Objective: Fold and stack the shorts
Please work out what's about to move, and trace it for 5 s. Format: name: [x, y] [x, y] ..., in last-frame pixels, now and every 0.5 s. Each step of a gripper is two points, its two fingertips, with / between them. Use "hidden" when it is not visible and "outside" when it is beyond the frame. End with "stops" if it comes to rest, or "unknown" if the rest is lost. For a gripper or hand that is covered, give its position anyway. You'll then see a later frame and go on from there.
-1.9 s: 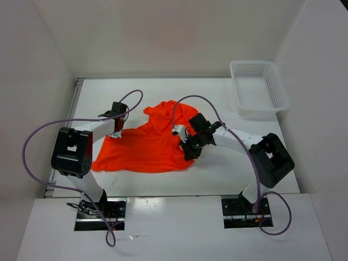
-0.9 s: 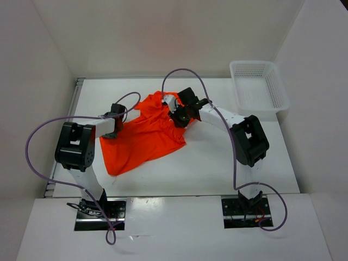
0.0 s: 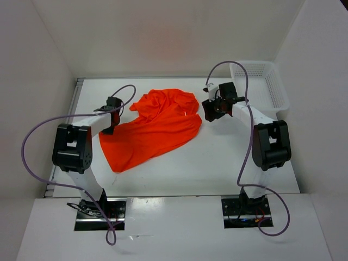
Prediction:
orange shorts: [151, 130] [151, 130] [151, 130] [153, 133] [158, 139] [163, 146] [165, 150] [165, 150] [161, 152] [158, 154] [158, 154]
robot's left gripper: [94, 130]/[103, 133] [115, 149]/[123, 154] [117, 167]/[117, 168] [115, 166]/[115, 166] [120, 167]/[120, 167] [134, 111]/[140, 113] [144, 117]/[151, 119] [150, 118]/[150, 118] [119, 139]/[119, 139] [130, 102]/[136, 104] [147, 127]/[153, 130]
robot's right gripper: [205, 119]/[213, 114] [196, 130]/[203, 127] [193, 131]/[193, 131] [202, 145]/[202, 145] [213, 174]/[213, 162] [208, 119]/[217, 114] [205, 123]/[214, 120] [207, 129]/[213, 127] [204, 131]/[204, 131] [193, 122]/[193, 122] [193, 121]/[193, 121]

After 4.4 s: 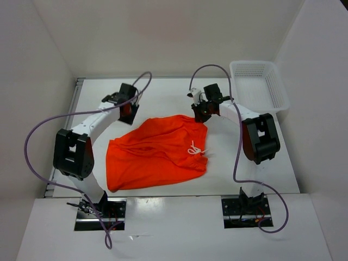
orange shorts: [158, 154] [158, 154] [158, 153] [153, 148] [153, 150] [153, 150] [153, 150] [154, 149] [158, 138] [162, 135] [160, 144]
robot's left gripper: [123, 121]/[129, 124] [145, 127]/[152, 130] [151, 126]/[151, 126] [145, 130]/[148, 132] [135, 131]/[142, 134] [135, 141]/[142, 145] [134, 141]/[141, 146] [141, 147]/[141, 147] [114, 98]/[114, 98] [113, 104]/[113, 104] [119, 161]/[119, 161]
robot's right gripper: [196, 121]/[196, 121] [194, 122]/[194, 122] [195, 119]/[195, 119] [190, 113]/[190, 113] [190, 115]/[190, 115] [191, 116]/[191, 116] [192, 117]/[192, 117] [192, 117]/[192, 117] [207, 95]/[207, 95] [201, 91]/[201, 91] [195, 142]/[195, 142]

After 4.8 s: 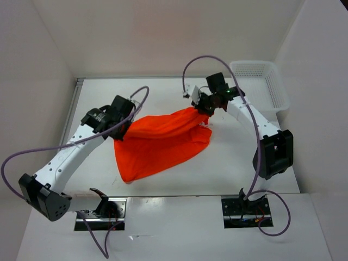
orange shorts: [160, 143] [160, 146] [160, 148] [160, 148] [160, 147] [158, 147] [157, 128] [156, 125] [156, 125] [155, 125] [154, 128]
robot's left gripper: [117, 134]/[117, 134] [118, 166]/[118, 166] [121, 157]/[121, 157] [115, 166]/[124, 175] [104, 141]/[117, 145] [117, 147]/[119, 147] [111, 128]/[111, 128] [110, 113]/[118, 115] [113, 137]/[122, 141] [119, 141]/[119, 141] [107, 139]/[107, 139]
robot's right gripper: [199, 113]/[199, 113] [203, 143]/[203, 143] [208, 128]/[208, 128] [208, 143]/[210, 131] [205, 115]/[214, 110] [196, 124]/[197, 124] [203, 106]/[203, 106] [207, 102]/[218, 103] [201, 118]/[211, 119] [199, 126]/[204, 126] [203, 131]/[204, 131]

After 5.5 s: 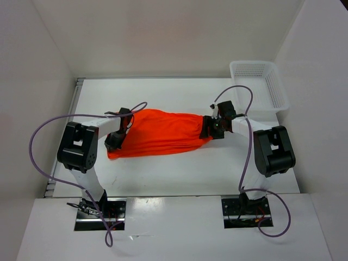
orange shorts: [155, 133] [154, 133] [153, 132] [155, 130] [175, 121] [192, 113] [197, 110] [186, 115] [178, 117] [174, 114] [165, 114]
robot's left gripper: [109, 151]/[109, 152] [107, 139]/[113, 141] [147, 118]/[152, 121] [160, 122]/[165, 126] [165, 105]/[172, 108] [147, 119]/[153, 122] [160, 114]/[166, 117] [159, 115]/[164, 118] [153, 117]/[157, 119] [145, 115]/[150, 117] [125, 108]/[134, 111]
robot's right gripper: [200, 137]/[210, 138] [199, 138]/[200, 138] [199, 133]/[200, 133] [199, 123]/[201, 123] [217, 106]/[218, 106] [228, 92]/[230, 92] [228, 90]/[229, 90] [189, 100]/[190, 99] [176, 109]/[177, 108] [162, 117]/[169, 111] [148, 116]/[153, 108]

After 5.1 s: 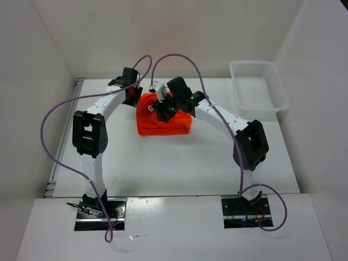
orange shorts: [164, 114] [163, 114] [162, 115] [160, 114] [151, 114] [151, 114] [150, 114] [148, 112] [148, 112] [153, 116] [167, 128]
robot's left gripper: [124, 103]/[134, 106] [148, 109]/[158, 113] [147, 118]/[152, 120] [147, 109]/[147, 109] [129, 129]/[134, 131] [120, 107]/[134, 110] [126, 110]/[135, 112] [126, 104]/[136, 106] [126, 105]/[137, 107] [128, 109]/[140, 112] [140, 120]/[152, 124]
robot's right gripper: [157, 120]/[163, 112] [178, 123]/[185, 115] [181, 131]/[188, 122] [183, 130]/[184, 128] [180, 128]/[183, 125] [174, 130]/[179, 126] [170, 124]/[176, 122] [169, 128]/[174, 127] [169, 130]/[169, 130] [173, 134]/[173, 134] [193, 151]/[193, 150]

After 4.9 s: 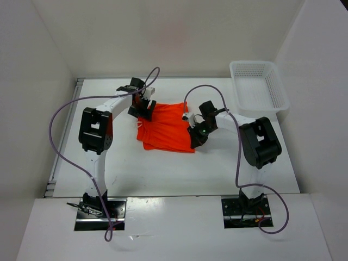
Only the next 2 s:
robot's left gripper: [138, 117]/[150, 121] [143, 118]/[156, 122] [91, 81]/[110, 82] [75, 125]/[93, 122] [76, 126]/[94, 123]
robot's right gripper: [191, 147]/[191, 147] [194, 145]/[201, 137] [222, 96]/[236, 89] [234, 117]/[251, 113] [237, 117]/[256, 116]

